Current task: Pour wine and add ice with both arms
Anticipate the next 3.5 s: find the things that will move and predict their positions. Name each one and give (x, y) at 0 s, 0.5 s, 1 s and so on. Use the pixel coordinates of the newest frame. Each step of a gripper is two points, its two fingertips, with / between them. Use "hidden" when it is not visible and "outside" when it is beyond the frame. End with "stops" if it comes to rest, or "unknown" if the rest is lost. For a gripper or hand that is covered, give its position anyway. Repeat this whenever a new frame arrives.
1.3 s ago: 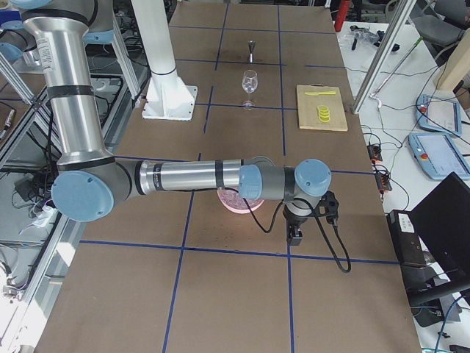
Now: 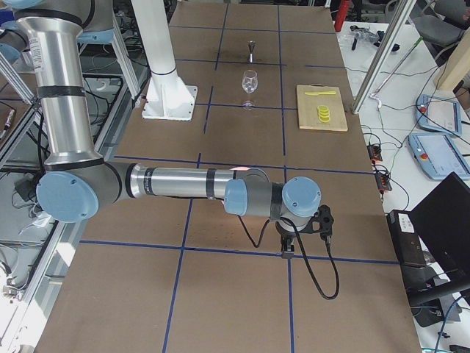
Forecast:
robot's right gripper: (284, 222)/(284, 250) (283, 223)/(283, 251) (283, 223)/(283, 251) (285, 222)/(282, 250) (285, 222)/(282, 250) (286, 223)/(285, 251) (284, 229)/(285, 257) (279, 233)/(279, 261)

